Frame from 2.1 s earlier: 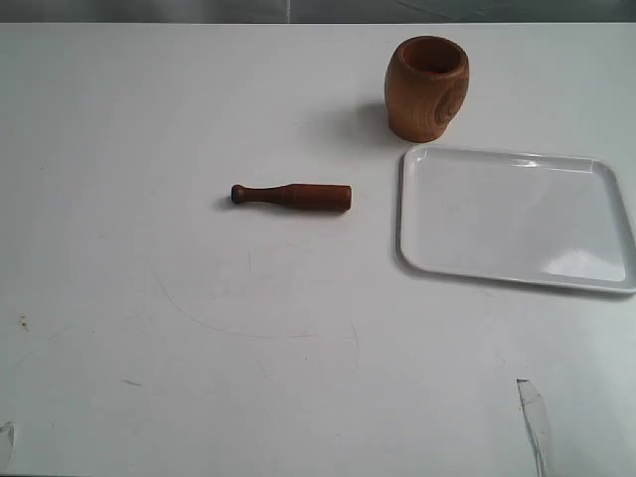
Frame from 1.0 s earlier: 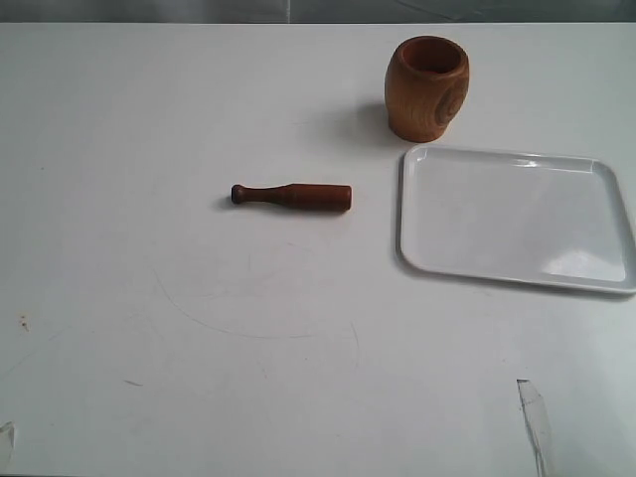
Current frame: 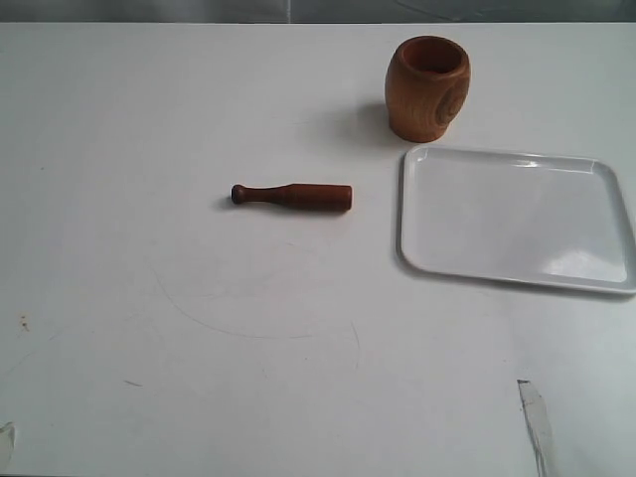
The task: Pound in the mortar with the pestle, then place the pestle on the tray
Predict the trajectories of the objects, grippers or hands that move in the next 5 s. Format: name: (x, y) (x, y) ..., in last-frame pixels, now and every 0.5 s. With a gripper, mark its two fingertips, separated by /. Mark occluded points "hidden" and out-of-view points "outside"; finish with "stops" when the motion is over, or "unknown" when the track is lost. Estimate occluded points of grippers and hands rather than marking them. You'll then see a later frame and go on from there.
dark wooden pestle: (292, 197) (292, 197) (292, 197) (292, 197) (292, 197) (292, 197) (292, 197) (292, 197) (301, 194) (319, 140) (391, 43)
robot's right gripper: outside outside outside outside (531, 49)/(531, 49) (300, 77)/(300, 77) (267, 192)/(271, 175) (245, 197)/(255, 160) (253, 209)/(257, 194) (248, 131)/(255, 116) outside

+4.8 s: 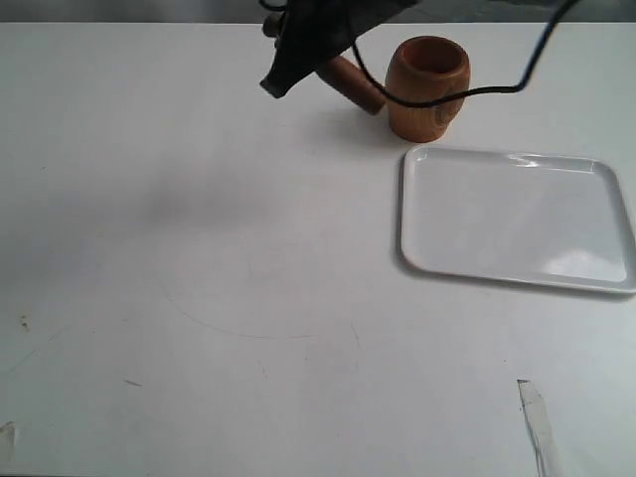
dark wooden pestle: (329, 66) (485, 8) (442, 42) (426, 30) hidden (432, 28) hidden hidden hidden hidden hidden
robot's right gripper: (286, 44)/(297, 29) outside outside outside outside outside outside outside outside outside outside

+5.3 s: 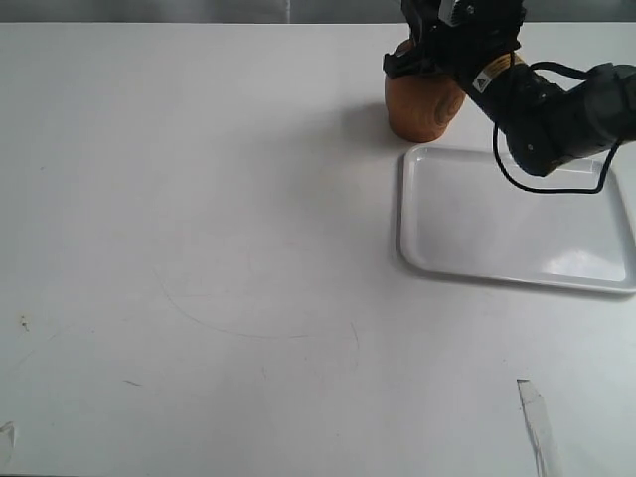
dark wooden pestle: hidden hidden (532, 110) (493, 200) (475, 216) (469, 221) stops
robot's right gripper: (406, 3)/outside outside (510, 71)/(526, 56) (437, 204)/(446, 191) (432, 202)/(446, 187) (451, 77)/(481, 52) (589, 37)/(589, 37) outside outside outside outside

